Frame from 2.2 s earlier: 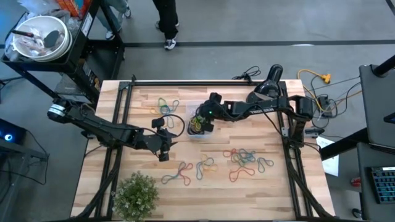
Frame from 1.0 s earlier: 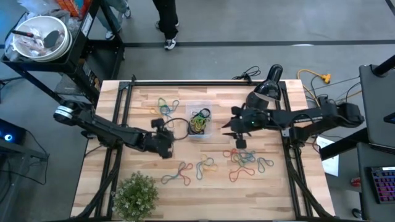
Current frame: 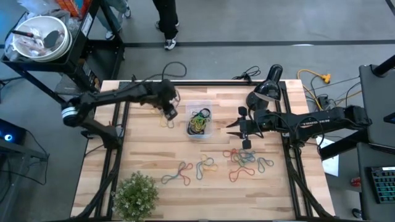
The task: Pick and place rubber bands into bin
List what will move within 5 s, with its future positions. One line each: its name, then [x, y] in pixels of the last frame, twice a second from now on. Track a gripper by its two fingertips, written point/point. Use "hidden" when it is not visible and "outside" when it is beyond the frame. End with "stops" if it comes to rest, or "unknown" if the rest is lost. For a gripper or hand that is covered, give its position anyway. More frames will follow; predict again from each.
robot's left gripper: [170, 103]/[173, 107] [172, 101]/[175, 105] [170, 102]/[174, 105] [170, 106]/[172, 109] [171, 108]/[172, 112] [171, 114]/[172, 118] [173, 116]/[174, 120] [172, 108]/[173, 113] stops

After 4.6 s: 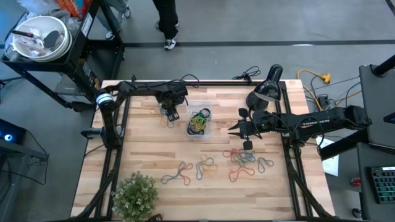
dark green rubber band: hidden hidden hidden hidden hidden hidden hidden [171, 132] [176, 129] [184, 124] [192, 119]
blue rubber band: [165, 110] [165, 110] [165, 110] [165, 110] hidden hidden hidden [165, 136] stops
robot's left gripper: [169, 107]/[171, 111] [169, 110]/[170, 112] [170, 109]/[170, 109] [171, 101]/[171, 101] [169, 128]/[169, 128] [167, 133]/[167, 134] [167, 132]/[168, 137] [167, 133]/[167, 134] [170, 129]/[170, 129] [174, 117]/[174, 117] [191, 112]/[191, 112]

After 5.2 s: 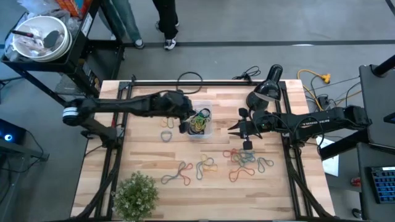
robot's left gripper: [196, 113]/[196, 113] [197, 113]/[197, 114] [181, 110]/[182, 114] [165, 98]/[168, 101] [169, 98]/[173, 100] [170, 99]/[173, 100] [171, 99]/[175, 100] [183, 110]/[185, 112] [158, 101]/[159, 106] [154, 86]/[155, 89] [162, 85]/[163, 88]

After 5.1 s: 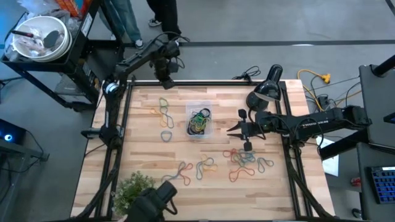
robot's left gripper: [163, 85]/[165, 87] [174, 83]/[177, 85] [192, 98]/[195, 99] [178, 107]/[181, 110] [175, 114]/[178, 117] [161, 132]/[164, 137] [159, 141]/[161, 146] [147, 139]/[150, 145] [149, 141]/[152, 146] [142, 112]/[145, 117] [134, 87]/[136, 92]
robot's right gripper: [227, 134]/[227, 132] [228, 135]/[228, 133] [229, 136]/[228, 133] [231, 141]/[230, 139] [225, 138]/[224, 135] [196, 122]/[195, 119] [175, 104]/[174, 102] [175, 103]/[175, 101] [175, 106]/[175, 104] [202, 117]/[201, 115] [221, 123]/[220, 120]

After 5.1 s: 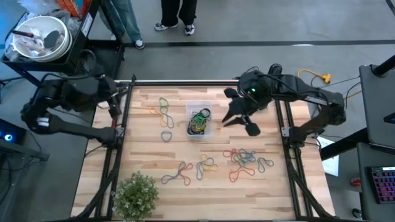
robot's left gripper: [137, 87]/[138, 92] [148, 81]/[148, 85] [151, 81]/[151, 84] [153, 85]/[154, 88] [153, 88]/[155, 91] [171, 83]/[174, 84] [175, 92]/[178, 92] [173, 92]/[176, 92] [177, 97]/[181, 97] [180, 107]/[184, 107] [172, 112]/[175, 113]
robot's right gripper: [224, 126]/[223, 123] [238, 152]/[235, 149] [244, 163]/[242, 160] [247, 170]/[245, 166] [247, 170]/[245, 166] [248, 171]/[246, 168] [254, 177]/[251, 174] [256, 179]/[254, 176] stops

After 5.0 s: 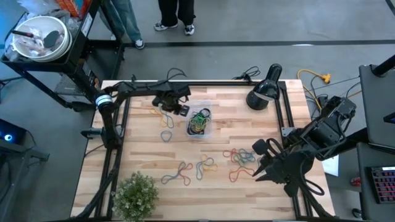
robot's left gripper: [172, 112]/[175, 113] [166, 115]/[169, 116] [168, 114]/[171, 116] [167, 113]/[174, 116] [167, 106]/[174, 109] [166, 103]/[173, 106] [166, 103]/[173, 105] [165, 104]/[173, 105] [165, 106]/[173, 108] [166, 105]/[172, 106] [167, 105]/[169, 105]

